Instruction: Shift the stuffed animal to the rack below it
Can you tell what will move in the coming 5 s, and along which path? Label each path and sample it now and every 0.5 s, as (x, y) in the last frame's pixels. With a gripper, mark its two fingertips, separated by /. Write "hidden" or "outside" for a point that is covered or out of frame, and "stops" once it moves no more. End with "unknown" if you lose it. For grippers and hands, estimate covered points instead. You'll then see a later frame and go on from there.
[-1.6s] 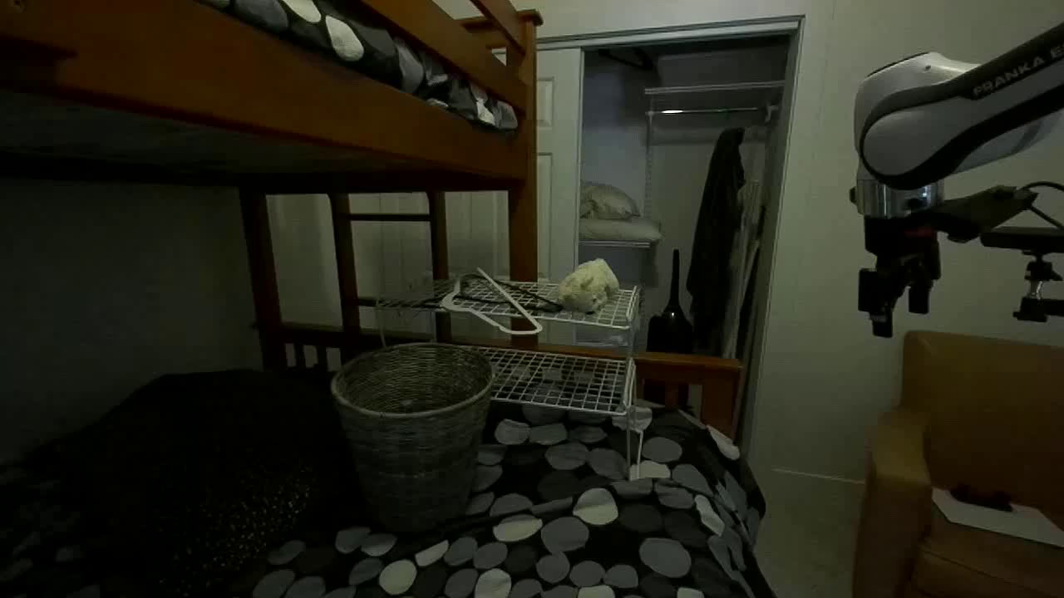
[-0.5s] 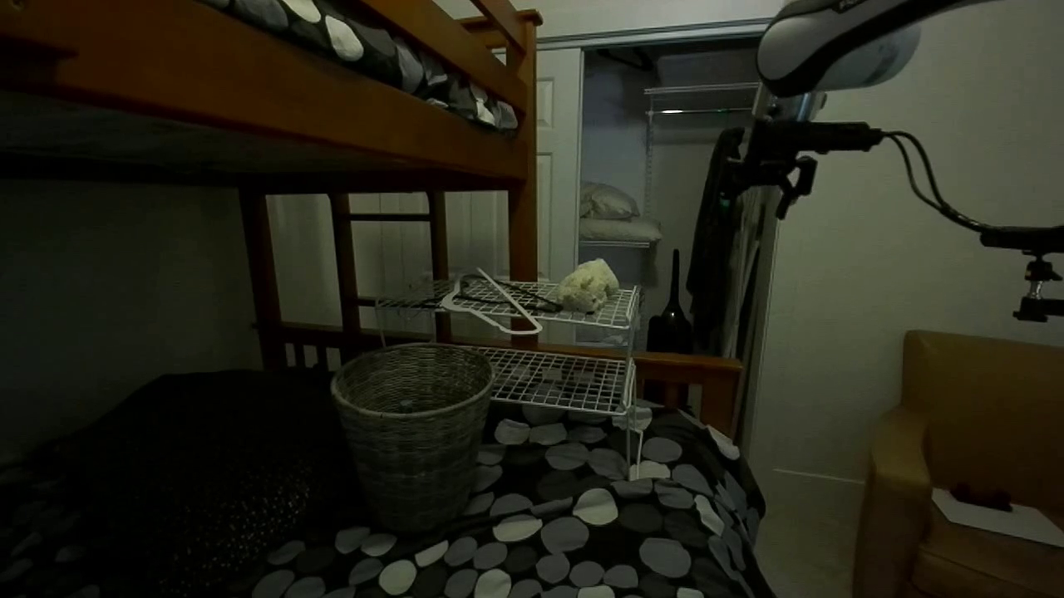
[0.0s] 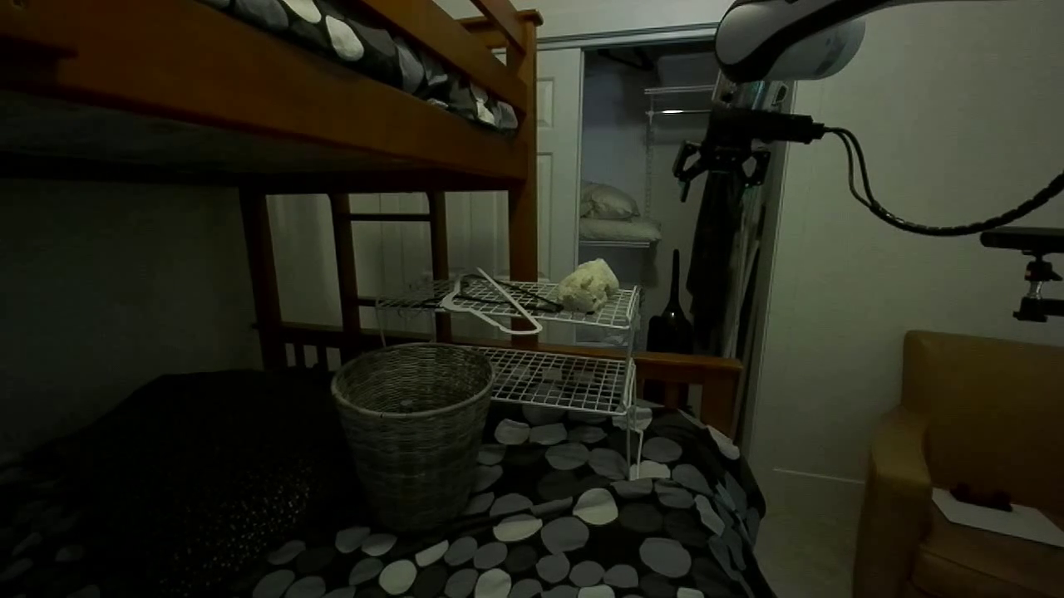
white plush bear: (588, 287) (588, 287) (588, 287) (588, 287) (588, 287) (590, 287) (578, 254) (565, 217) (552, 181) (580, 258) (608, 334)
gripper: (734, 205)/(686, 202) (680, 237)/(633, 230) (624, 272)/(580, 265) (620, 283)/(577, 283) (605, 288)/(578, 290) (595, 288)/(588, 288) (591, 254)/(586, 254) (578, 175)/(572, 174) (574, 159)/(569, 156) (563, 179)/(557, 176) (588, 262)/(580, 261)

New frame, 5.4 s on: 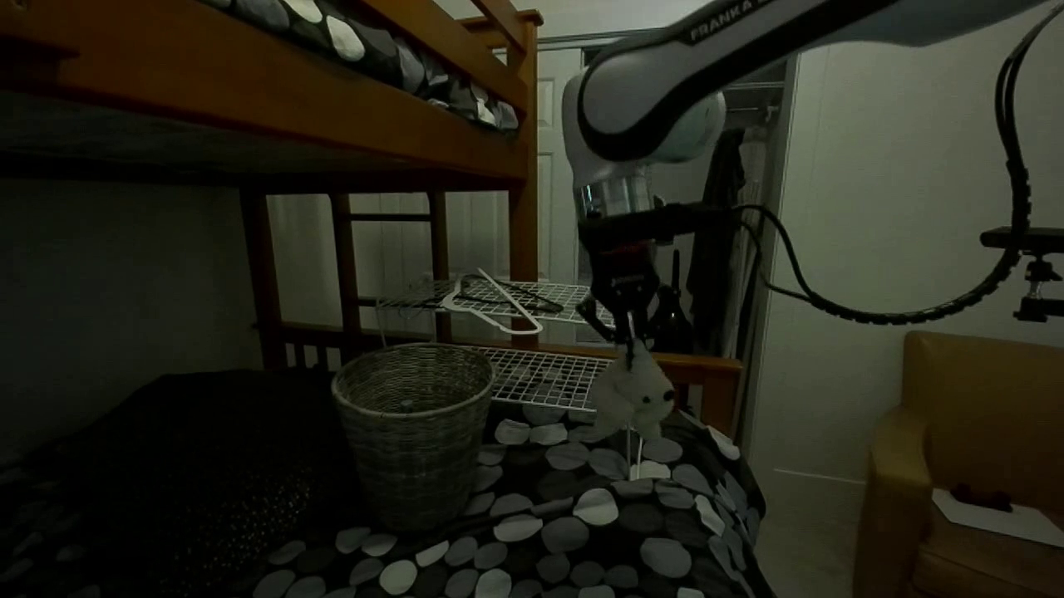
white plush bear: (630, 395) (660, 420) (604, 392) (604, 386) (604, 381) (595, 384) hidden hidden hidden hidden hidden
gripper: (643, 366)/(635, 368) (673, 398)/(665, 400) (616, 383)/(609, 385) (622, 374)/(616, 376) (606, 369)/(601, 372) (588, 380)/(583, 381) (581, 397)/(576, 397) (571, 372)/(567, 370) (566, 360)/(558, 358) (584, 371)/(552, 361) (553, 364)/(506, 361)

